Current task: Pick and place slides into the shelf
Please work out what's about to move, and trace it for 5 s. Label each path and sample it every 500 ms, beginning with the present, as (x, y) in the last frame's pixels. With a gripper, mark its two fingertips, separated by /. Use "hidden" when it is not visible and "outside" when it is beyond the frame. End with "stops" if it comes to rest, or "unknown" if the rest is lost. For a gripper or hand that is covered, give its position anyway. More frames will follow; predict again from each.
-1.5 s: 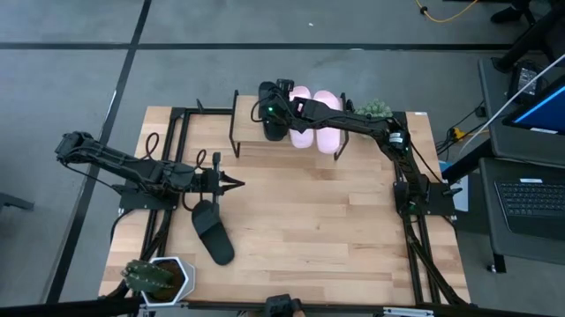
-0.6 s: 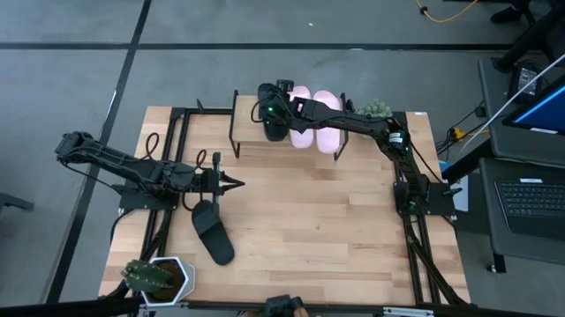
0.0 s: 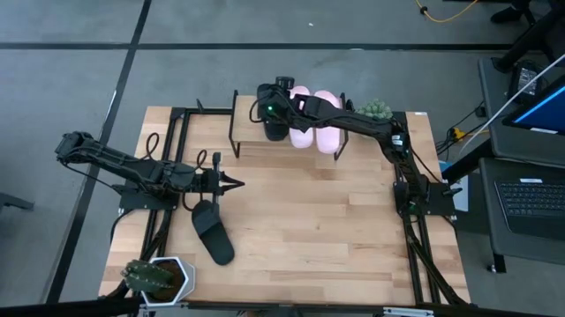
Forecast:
robot's left gripper: (245, 184)/(245, 184) (245, 184)/(245, 184) (245, 184)/(245, 184) (245, 184)/(245, 184) (244, 175)/(244, 175) (243, 165)/(243, 165) (238, 181)/(238, 181) (227, 216)/(227, 216) (224, 226)/(224, 226) (222, 228)/(222, 229) (212, 230)/(217, 235)
robot's right gripper: (272, 103)/(273, 97) (286, 99)/(286, 98) (298, 138)/(298, 138) (306, 160)/(306, 160) (311, 165)/(311, 165) (312, 165)/(312, 165) (315, 169)/(315, 168) (317, 159)/(317, 159) stops

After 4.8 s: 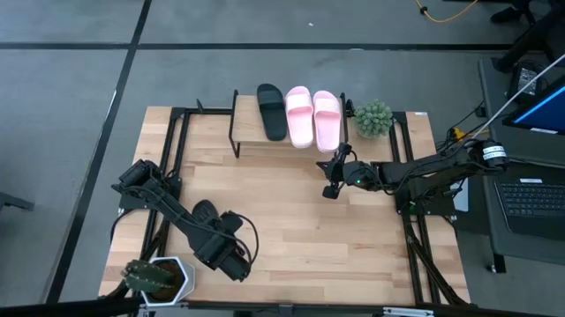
robot's left gripper: (218, 228)/(222, 232) (207, 233)/(212, 238) (205, 229)/(210, 234) (203, 226)/(207, 230) (202, 229)/(202, 229) (203, 229)/(204, 230) (204, 226)/(207, 228) (203, 223)/(207, 226) (206, 222)/(210, 225) (204, 222)/(206, 225) (204, 224)/(204, 225)

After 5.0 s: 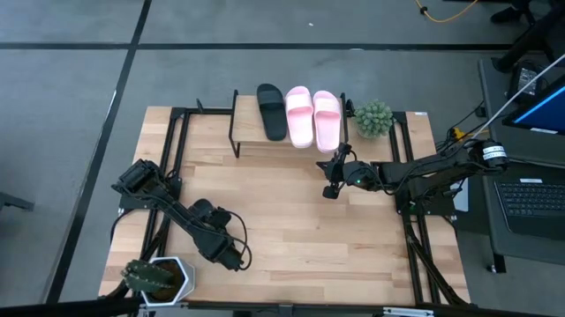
black slide sandal: (211, 230) (222, 224) (234, 218) (245, 197) (253, 164) (245, 127) (247, 109) (249, 105) (249, 103) (248, 103) (245, 100)
robot's left gripper: (204, 224)/(204, 225) (205, 219)/(205, 219) (222, 211)/(222, 211) (249, 189)/(249, 189) (250, 150)/(250, 150) (238, 117)/(238, 117) (244, 97)/(244, 97) (241, 92)/(241, 92) (243, 94)/(243, 94) (242, 92)/(242, 92) (239, 90)/(239, 90)
robot's right gripper: (316, 163)/(316, 163) (316, 163)/(316, 163) (316, 163)/(316, 163) (316, 163)/(316, 163) (316, 163)/(316, 163) (317, 162)/(317, 161) (318, 156)/(318, 155) (318, 150)/(318, 150) stops

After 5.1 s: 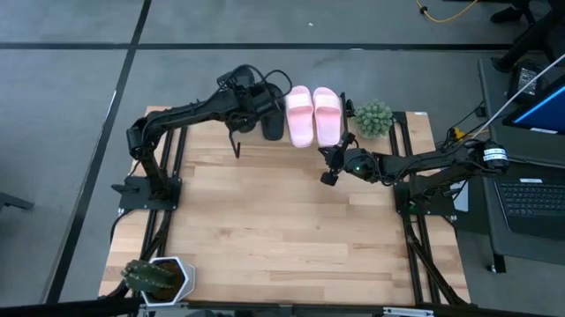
robot's left gripper: (238, 89)/(238, 89) (242, 92)/(242, 92) (243, 94)/(243, 94) (244, 100)/(244, 100) (245, 106)/(245, 106) (247, 105)/(249, 110) (248, 100)/(251, 108) (246, 96)/(249, 103) (249, 101)/(251, 108) (244, 96)/(247, 103) (242, 93)/(245, 99)

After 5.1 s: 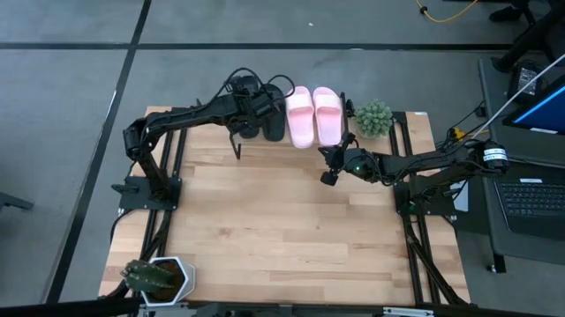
robot's left gripper: (243, 93)/(245, 98) (245, 93)/(245, 94) (251, 94)/(252, 94) (255, 102)/(255, 103) (256, 108)/(256, 108) (255, 112)/(255, 112) (253, 114)/(253, 114) (255, 115)/(255, 115) (257, 111)/(258, 114) (260, 103)/(263, 109) (260, 103)/(262, 109)

